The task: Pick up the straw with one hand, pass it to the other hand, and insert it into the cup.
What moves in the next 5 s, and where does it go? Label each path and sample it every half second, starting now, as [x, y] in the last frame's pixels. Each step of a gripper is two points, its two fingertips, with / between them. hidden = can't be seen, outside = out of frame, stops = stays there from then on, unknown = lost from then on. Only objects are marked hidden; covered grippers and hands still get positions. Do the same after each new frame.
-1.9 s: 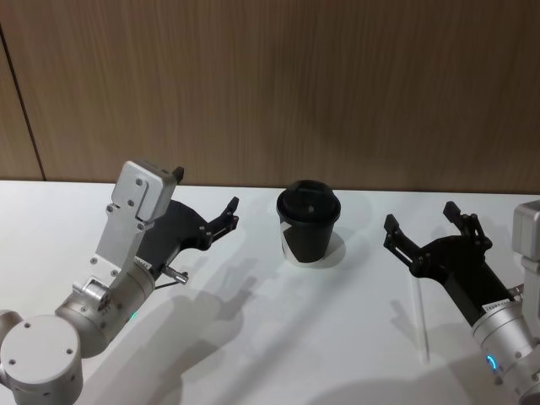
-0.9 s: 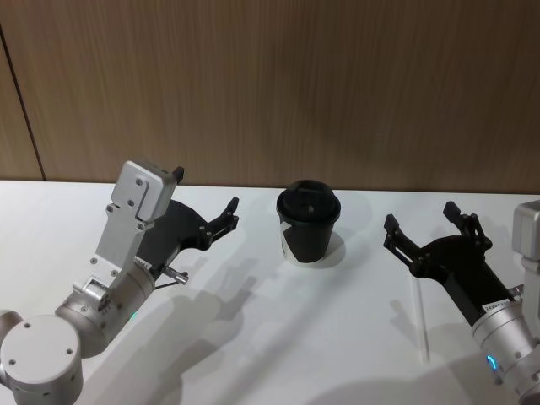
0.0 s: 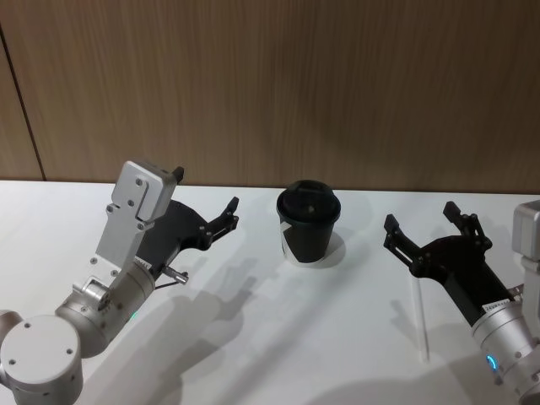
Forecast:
robot's right gripper: [390, 219]/[448, 206] [390, 219]/[448, 206] [394, 224]/[452, 210] [395, 244]/[454, 229] [396, 258]/[453, 239] [394, 267]/[449, 249] [392, 279]/[447, 264] [391, 297]/[446, 283] [394, 311]/[449, 298] [396, 314]/[450, 301] [398, 320]/[452, 306]

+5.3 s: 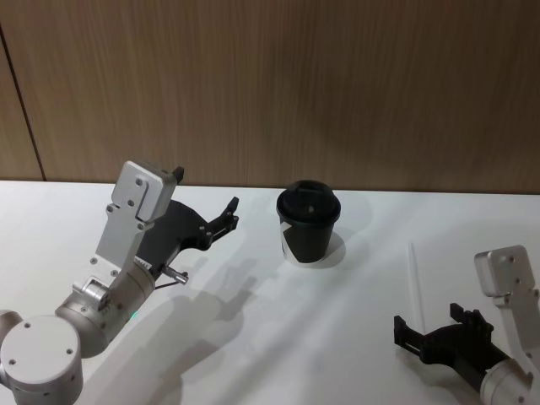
white straw: [418, 302] [418, 302] [418, 302] [418, 302] [418, 302] [418, 302] [418, 302] [411, 301] [402, 300] stops
robot's right gripper: [398, 322]/[452, 308] [396, 326]/[449, 312] [395, 330]/[448, 316] [396, 331]/[449, 317] [397, 335]/[450, 320] [398, 337]/[446, 323] [410, 334]/[434, 327] [422, 333]/[425, 332] stops

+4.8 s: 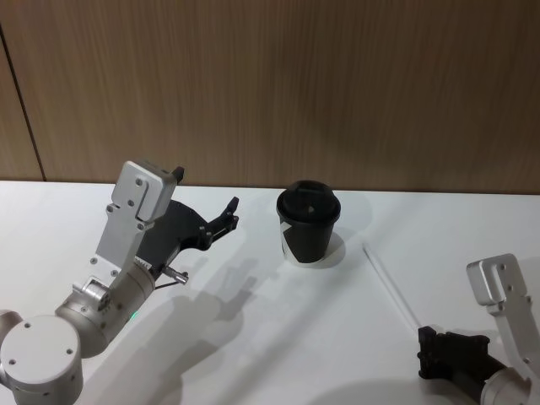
white straw: [398, 300] [398, 300] [414, 293] [438, 259] [444, 213] [413, 175] [360, 155] [334, 149] [321, 150] [316, 151] [315, 151]
robot's left gripper: [181, 170]/[234, 200] [181, 170]/[234, 200] [181, 170]/[234, 200] [181, 170]/[234, 200] [181, 170]/[234, 200] [181, 170]/[234, 200] [181, 170]/[234, 200] [181, 170]/[234, 200] [187, 169]/[239, 200] [201, 159]/[252, 194] [211, 155]/[259, 188]
robot's right gripper: [423, 333]/[425, 333] [423, 333]/[425, 333] [438, 325]/[440, 325] [469, 297]/[471, 296] [488, 258]/[490, 257] [465, 220]/[466, 218] [424, 199]/[425, 197] [404, 193]/[406, 191] [393, 194]/[395, 192] [390, 194]/[391, 192] [389, 195]/[390, 192]

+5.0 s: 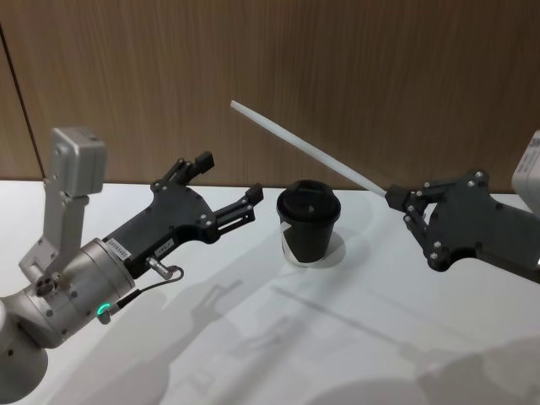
robot's left gripper: [211, 155]/[259, 188] [225, 159]/[266, 182] [247, 158]/[282, 174] [265, 150]/[296, 165] [277, 139]/[304, 153] [283, 130]/[309, 144] [288, 127]/[312, 139] [295, 129]/[307, 135] [297, 133]/[301, 135] stops
robot's right gripper: [389, 195]/[390, 192] [389, 194]/[390, 192] [389, 194]/[390, 192] [389, 194]/[390, 192] [389, 194]/[390, 192] [389, 194]/[390, 192] [389, 194]/[390, 192] [389, 194]/[390, 192] [389, 194]/[390, 192] [389, 194]/[390, 192] [379, 202]/[392, 181]

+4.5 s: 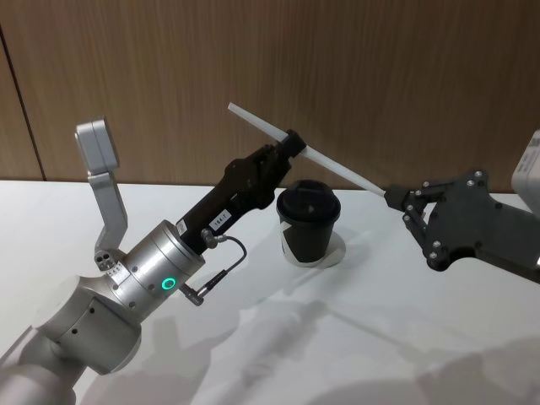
white straw: [313, 154] [313, 155] [314, 157] [310, 153] [305, 146] [289, 144] [292, 143] [297, 146] [301, 147] [303, 150] [305, 167]
robot's left gripper: [296, 135]/[298, 136] [296, 135]/[297, 136] [297, 136]/[298, 136] [301, 131]/[302, 132] [301, 126]/[303, 128] [287, 125]/[289, 126] [290, 124]/[292, 125] [296, 127]/[298, 129] [303, 128]/[304, 130] stops
robot's right gripper: [389, 194]/[390, 192] [379, 202]/[392, 181] [369, 218]/[400, 165] [366, 226]/[405, 158] stops

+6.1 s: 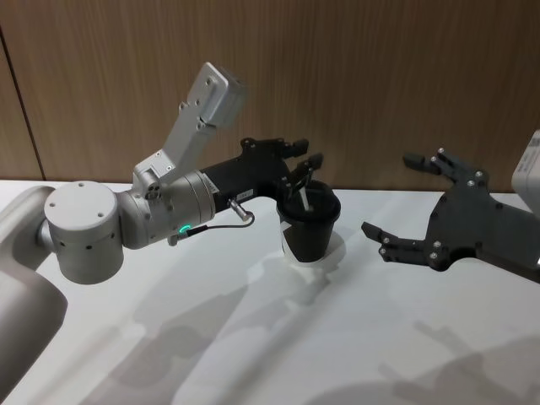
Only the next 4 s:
robot's left gripper: [307, 145]/[318, 156] [301, 139]/[329, 166] [296, 140]/[334, 179] [300, 143]/[340, 183] [305, 138]/[348, 176] [298, 129]/[343, 164] [290, 124]/[336, 158] [279, 122]/[326, 155] [274, 121]/[321, 154]
robot's right gripper: [366, 226]/[405, 158] [366, 226]/[405, 158] [366, 187]/[412, 123] [353, 125]/[408, 72] [311, 138]/[364, 86] [297, 156]/[351, 104] [309, 133]/[369, 87] [321, 111]/[387, 74] [322, 107]/[389, 73]

